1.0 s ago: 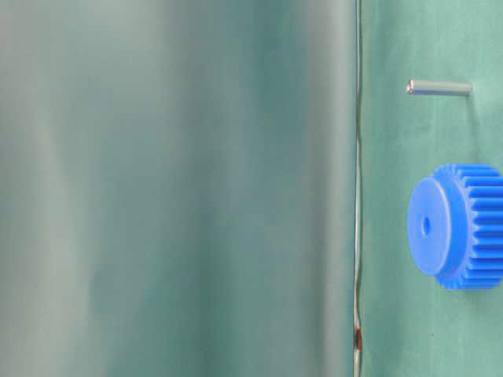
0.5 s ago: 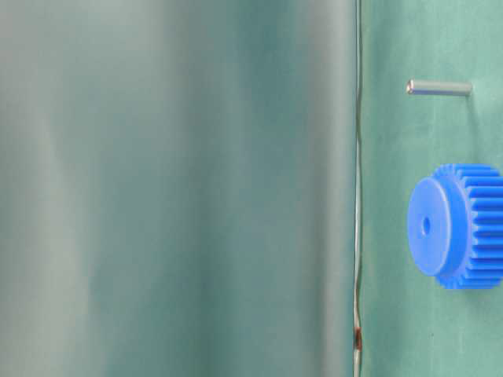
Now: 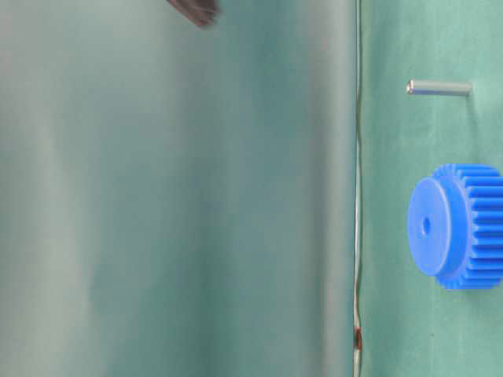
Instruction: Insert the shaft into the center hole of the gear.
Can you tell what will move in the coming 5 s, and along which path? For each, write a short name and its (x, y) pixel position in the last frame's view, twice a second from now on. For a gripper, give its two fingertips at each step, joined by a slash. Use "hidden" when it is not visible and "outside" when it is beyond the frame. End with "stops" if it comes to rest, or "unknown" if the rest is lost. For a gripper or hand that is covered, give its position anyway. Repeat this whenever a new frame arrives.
metal shaft: (439, 88) (439, 88) (439, 88) (439, 88) (428, 90) (371, 90) (350, 104) (345, 176) (356, 217) (375, 221) (393, 224)
black robot gripper: (214, 13)/(206, 24) (375, 79)/(343, 89) (430, 86)/(392, 93) (425, 87)/(407, 93) (416, 89)/(404, 92) (358, 89)/(347, 92) (336, 101)/(327, 104) (331, 173)/(323, 174) (342, 215)/(334, 216) (360, 220)/(352, 220) (379, 224)/(369, 224)

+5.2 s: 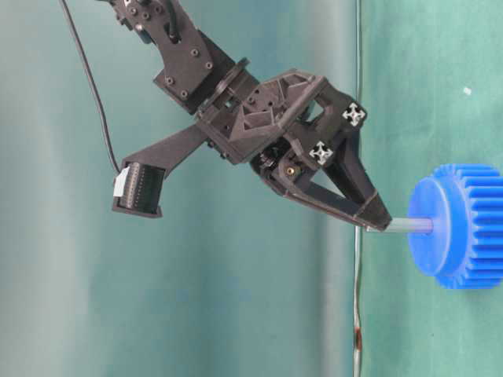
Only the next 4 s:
metal shaft: (400, 225) (396, 227) (391, 228) (405, 229) (422, 231) (439, 232) (442, 231) stops
black robot gripper: (386, 226)/(376, 225) (381, 228)/(372, 227) (377, 230)/(368, 228) (390, 231)/(381, 229) (408, 232)/(399, 230) (426, 232)/(417, 231) (432, 231)/(407, 226) (426, 225)/(390, 221) (342, 221)/(326, 223)

